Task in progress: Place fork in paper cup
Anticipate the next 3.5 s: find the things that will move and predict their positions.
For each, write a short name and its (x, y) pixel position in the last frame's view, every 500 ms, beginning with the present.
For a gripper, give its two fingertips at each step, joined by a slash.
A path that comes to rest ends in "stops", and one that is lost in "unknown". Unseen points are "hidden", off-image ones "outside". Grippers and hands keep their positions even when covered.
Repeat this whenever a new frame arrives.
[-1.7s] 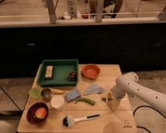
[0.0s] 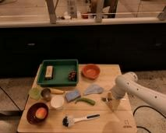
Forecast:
metal fork: (112, 99) (112, 99) (112, 99) (111, 98) (111, 97) (110, 97) (110, 96) (109, 95)
robot's right gripper: (114, 108)/(110, 92) (114, 108)/(110, 93) (112, 104)/(111, 97) (112, 101)/(111, 100) (112, 101)/(111, 100) (112, 100)/(112, 99) (109, 98)/(109, 97) (107, 98)/(106, 94)

